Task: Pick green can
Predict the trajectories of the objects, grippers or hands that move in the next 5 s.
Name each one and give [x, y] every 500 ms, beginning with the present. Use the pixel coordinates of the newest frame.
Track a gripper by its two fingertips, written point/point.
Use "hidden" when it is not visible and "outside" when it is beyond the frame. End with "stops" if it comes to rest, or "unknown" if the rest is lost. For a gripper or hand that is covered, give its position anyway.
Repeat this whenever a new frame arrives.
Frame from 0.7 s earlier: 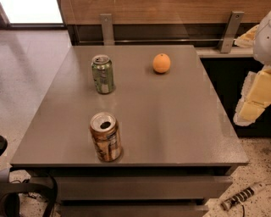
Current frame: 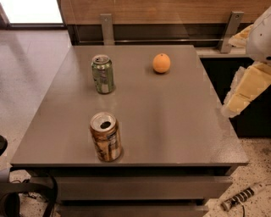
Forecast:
robot gripper: [226, 113]/[230, 41] [180, 98]/[201, 41] [148, 85]/[181, 38] [131, 78]/[170, 35] [121, 74]/[158, 33] [108, 77]/[141, 41] [99, 80]/[131, 47] [93, 83]/[123, 52] [92, 78]/[114, 56] [92, 73]/[107, 59] [91, 73]/[105, 59]

